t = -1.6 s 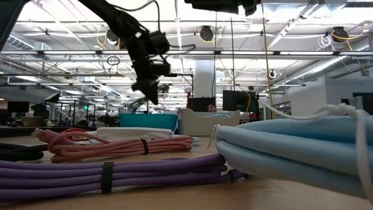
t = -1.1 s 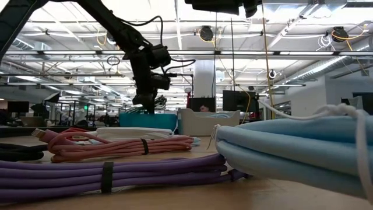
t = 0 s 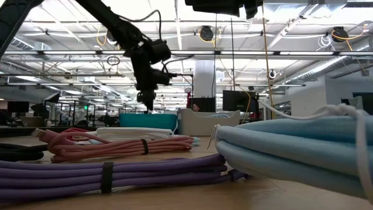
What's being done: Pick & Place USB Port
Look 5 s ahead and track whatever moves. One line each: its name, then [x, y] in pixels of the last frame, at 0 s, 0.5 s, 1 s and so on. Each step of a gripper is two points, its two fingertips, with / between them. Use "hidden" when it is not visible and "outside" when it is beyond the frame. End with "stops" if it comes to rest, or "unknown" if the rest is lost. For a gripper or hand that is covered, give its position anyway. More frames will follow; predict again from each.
beige USB cable bundle: hidden hidden hidden hidden hidden hidden hidden hidden [301, 85] [218, 6] [186, 12]
robot's left gripper: [153, 101]/[153, 107] [166, 17]/[162, 7] [124, 27]/[111, 16] [121, 42]/[109, 32] [120, 43]/[108, 32] [120, 44]/[109, 34] [118, 49]/[106, 39] [120, 45]/[109, 34] [133, 30]/[127, 20] [135, 20]/[127, 12] [141, 7]/outside
robot's right gripper: outside/[191, 4] [190, 25]/[197, 33] [252, 87]/[249, 93] outside outside outside outside outside [290, 60]/[290, 60] outside outside

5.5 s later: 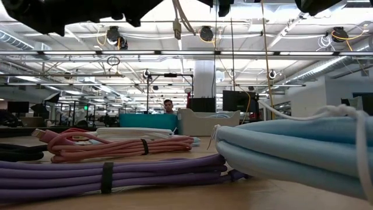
beige USB cable bundle: [182, 8] [181, 11] [180, 18] [166, 45] [152, 67] [144, 89] [148, 103] hidden hidden hidden hidden
robot's left gripper: outside outside outside [161, 48]/[161, 48] [153, 61]/[153, 61] [144, 93]/[144, 93] [156, 97]/[156, 97] [154, 106]/[154, 106] [151, 111]/[150, 112] [154, 101]/[152, 103] [156, 15]/[154, 7]
robot's right gripper: outside outside outside outside outside outside/[205, 1] outside/[204, 8] outside/[204, 9] outside/[204, 9] outside/[204, 10] [194, 27]/[204, 43]

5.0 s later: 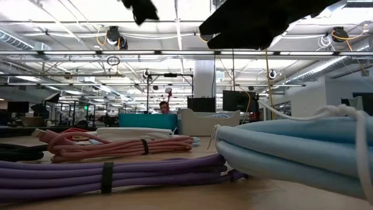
light blue coiled cable: [312, 152] [312, 152] [312, 152] [312, 152] [312, 152] [312, 152] [306, 131] [281, 106] [225, 35] [211, 79] [204, 105]
robot's left gripper: [156, 15]/[154, 7] [116, 47]/[110, 41] [109, 69]/[101, 63] [104, 68]/[94, 63] [104, 67]/[94, 62] [100, 65]/[89, 60] [101, 65]/[90, 60] [103, 71]/[93, 67] [106, 78]/[98, 75] [102, 75]/[93, 71] [102, 73]/[93, 69]
robot's right gripper: [194, 27]/[204, 43] [191, 52]/[203, 63] [190, 78]/[204, 88] [280, 62]/[261, 101] [327, 85]/[319, 116] [332, 171]/[327, 183] [329, 179]/[329, 180] [260, 60]/[260, 61] [246, 10]/[247, 10] [225, 77]/[225, 77] [227, 87]/[227, 87]

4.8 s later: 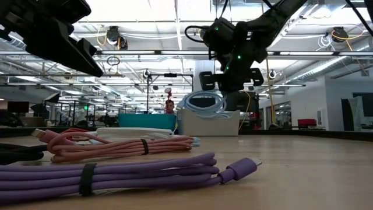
light blue coiled cable: [203, 105] [206, 105] [208, 105] [210, 107] [210, 110] [211, 113] stops
red cable bundle: [75, 135] [75, 135] [75, 135] [75, 135] [75, 135] [75, 135] [75, 135] [75, 135] [75, 135] [75, 135] [100, 110]
robot's left gripper: [101, 73]/[91, 69] [102, 73]/[93, 69] [102, 73]/[93, 69] [102, 73]/[93, 69] [101, 72]/[91, 68] [97, 73]/[86, 69] [94, 78]/[84, 76] [94, 72]/[84, 72] [93, 87]/[90, 89] [102, 115]/[98, 116] [100, 137]/[97, 139]
robot's right gripper: [225, 90]/[225, 90] [225, 88]/[226, 88] [232, 88]/[232, 88] [225, 94]/[228, 94] [213, 77]/[222, 77] [193, 35]/[201, 42] [185, 52]/[195, 61] [175, 109]/[187, 114] [172, 120]/[184, 125] [166, 111]/[178, 117] [166, 104]/[177, 111]

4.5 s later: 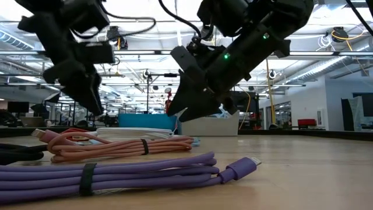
red cable bundle: [75, 135] [100, 110] [126, 84] [146, 68] [142, 86] [148, 106] hidden hidden hidden hidden hidden
robot's left gripper: [102, 115]/[98, 116] [100, 137]/[97, 139] [114, 118]/[114, 119] [151, 57]/[151, 58] [138, 89]/[138, 89] [149, 107]/[148, 107] [149, 105]/[148, 107] [162, 76]/[162, 74] [143, 11]/outside [106, 23]/[90, 9] [101, 18]/[84, 4]
robot's right gripper: [166, 111]/[178, 117] [166, 104]/[177, 111] [163, 100]/[174, 108] [154, 83]/[165, 94] [155, 83]/[166, 93] [155, 83]/[166, 94] [155, 84]/[166, 94] [149, 28]/[153, 50] outside/[223, 25] [172, 67]/[171, 87] [128, 108]/[133, 127]

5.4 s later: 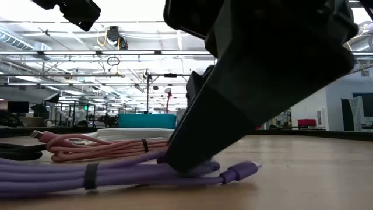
purple cable bundle: [111, 175] [127, 88] [143, 2] [150, 47] [152, 75] [148, 85] [149, 94] [149, 102] [148, 106] [146, 110] [145, 114]
robot's left gripper: [97, 15]/[78, 0] [95, 14]/outside [93, 11]/outside outside outside outside outside outside outside outside outside
robot's right gripper: [159, 153]/[158, 162] [167, 173]/[168, 173] outside [168, 65]/[169, 65] [170, 75]/[171, 75] [150, 87]/[150, 87] [162, 94]/[162, 94] [160, 95]/[161, 94] [151, 93]/[158, 92] [131, 66]/[137, 67] [146, 106]/[149, 102]

